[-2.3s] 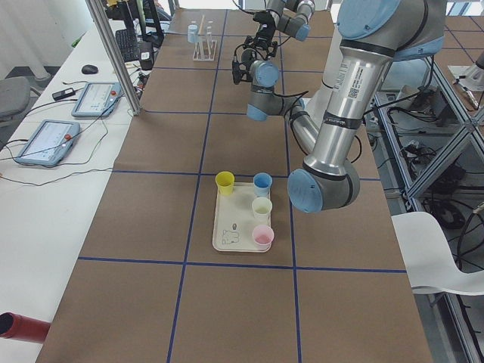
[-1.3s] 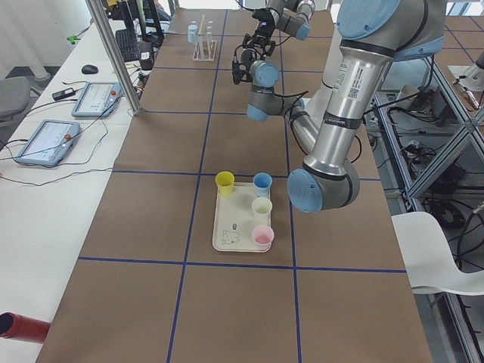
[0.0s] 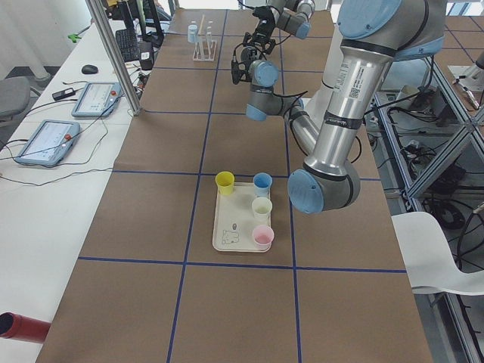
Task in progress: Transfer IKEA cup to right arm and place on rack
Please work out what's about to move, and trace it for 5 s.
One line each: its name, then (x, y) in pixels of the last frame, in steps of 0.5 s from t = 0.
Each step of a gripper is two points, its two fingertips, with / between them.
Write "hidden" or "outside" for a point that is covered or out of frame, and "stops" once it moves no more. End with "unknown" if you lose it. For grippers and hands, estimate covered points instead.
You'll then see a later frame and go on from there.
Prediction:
grey cup: (249, 55) (234, 44) (219, 33) (207, 24) (197, 17) (192, 16) (191, 20) (190, 25) (190, 28) (191, 32) (191, 36)
robot's left gripper: (249, 79)/(248, 57) (238, 98)/(240, 76) (234, 114)/(239, 94) stops
robot's right gripper: (258, 60)/(245, 57) (245, 53)/(233, 48) (228, 38)/(217, 33) (214, 26)/(203, 19) (203, 15)/(192, 10) (197, 14)/(186, 12) (195, 19)/(185, 18) (195, 22)/(185, 21) (196, 25)/(187, 25) stops

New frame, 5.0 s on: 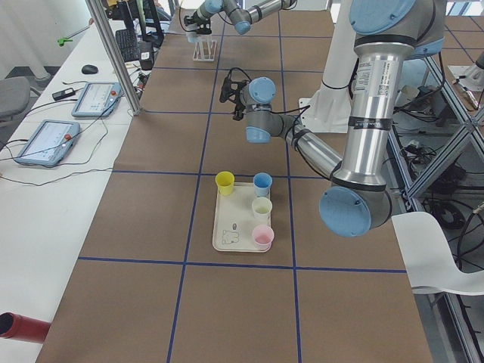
robot's left gripper: (234, 113)/(239, 93) (234, 113)/(239, 92) (234, 114)/(240, 94) (227, 131)/(238, 113) (222, 145)/(234, 129) (221, 162)/(232, 145) (216, 184)/(225, 167) (214, 193)/(222, 177) (217, 193)/(224, 181) (221, 189)/(224, 183) (222, 186)/(222, 186)
robot's right gripper: (197, 28)/(188, 27) (197, 27)/(187, 27) (195, 25)/(184, 22) (204, 24)/(191, 16) (216, 37)/(205, 25) (229, 54)/(220, 43) (232, 57)/(223, 47) stops

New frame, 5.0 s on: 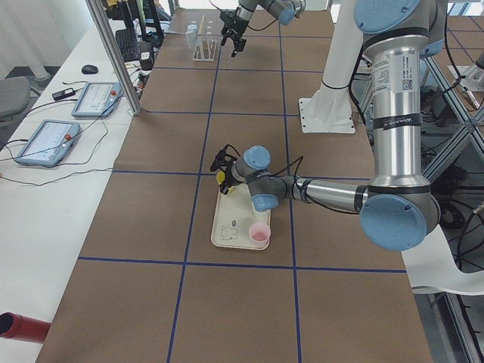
yellow cup: (225, 181) (227, 153) (230, 126) (233, 101) (240, 90) (247, 79) (254, 69) (254, 69) (257, 69) stops
robot's left gripper: (222, 186)/(222, 186) (218, 181)/(219, 180) (222, 155)/(222, 154) (232, 112)/(232, 111) (250, 85)/(250, 84) (255, 78)/(255, 78) (255, 79)/(255, 78) (255, 81)/(255, 80) (257, 80)/(258, 79) (258, 80)/(258, 79) (258, 83)/(258, 74)
robot's right gripper: (233, 58)/(223, 48) (234, 59)/(224, 49) (239, 65)/(228, 56) (251, 75)/(238, 66) (260, 82)/(245, 75) (266, 82)/(250, 76) (269, 80)/(252, 75) (270, 79)/(253, 73) stops

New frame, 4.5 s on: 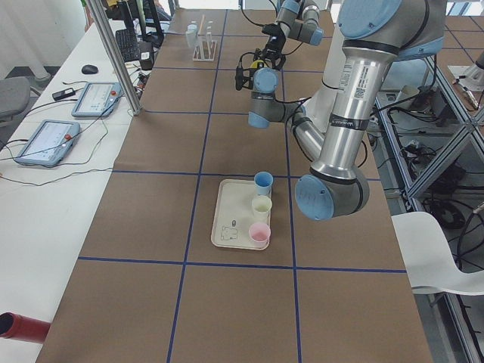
yellow cup: (258, 68) (257, 66) (256, 64) (255, 63) (245, 52) (230, 34) (215, 17) (212, 14) (209, 11) (209, 16) (209, 19)
robot's left gripper: (258, 80)/(258, 79) (258, 84)/(259, 73) (253, 94)/(255, 73) (245, 112)/(250, 91) (243, 118)/(249, 98) (241, 124)/(247, 104) stops
robot's right gripper: (269, 77)/(256, 74) (268, 77)/(256, 73) (268, 76)/(256, 72) (262, 67)/(250, 62) (246, 48)/(236, 44) (233, 34)/(222, 29) (221, 20)/(210, 15) (217, 5)/(207, 3) (214, 9)/(204, 8) (214, 17)/(205, 16) (215, 18)/(205, 18)

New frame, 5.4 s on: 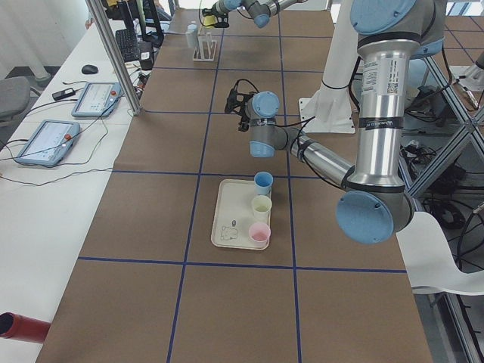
yellow cup: (209, 20) (209, 22) (209, 23) (209, 23) (209, 26) (210, 30) stops
robot's left gripper: (241, 124)/(247, 103) (241, 124)/(247, 103) (241, 123)/(247, 103) (241, 123)/(247, 103) (241, 124)/(247, 103) (241, 125)/(247, 105) (234, 143)/(244, 124) (228, 165)/(239, 147) (226, 190)/(238, 173) (237, 226)/(251, 210) (246, 249)/(260, 231)
robot's right gripper: (214, 18)/(205, 18) (214, 19)/(205, 19) (214, 20)/(205, 20) (214, 20)/(205, 20) (215, 20)/(203, 20) (214, 19)/(201, 18) (217, 27)/(204, 20) (228, 42)/(216, 31) (239, 51)/(228, 40) stops

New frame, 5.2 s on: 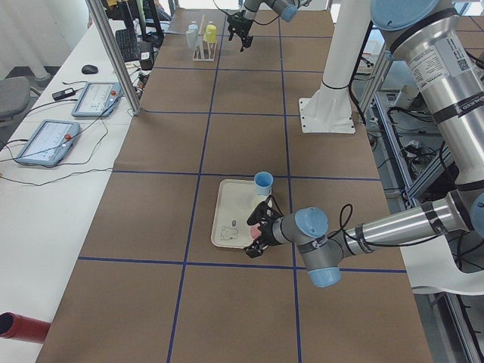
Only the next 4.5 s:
pink cup: (259, 234) (259, 234) (260, 233) (260, 231) (260, 225) (252, 201) (243, 156) (234, 104) (242, 75) (250, 55)
robot's left gripper: (246, 249)/(259, 230) (241, 247)/(254, 229) (247, 240)/(253, 233) (253, 235)/(254, 234) (256, 230)/(256, 230) (243, 211)/(243, 211) (232, 163)/(233, 163) (234, 111)/(234, 110) (243, 79)/(243, 78) (249, 67)/(249, 67)
robot's right gripper: (241, 53)/(231, 43) (242, 53)/(231, 43) (241, 53)/(231, 43) (241, 53)/(231, 43) (241, 53)/(230, 43) (240, 54)/(229, 44) (243, 58)/(231, 49) (251, 65)/(237, 58) (259, 76)/(244, 70) (264, 77)/(248, 72)

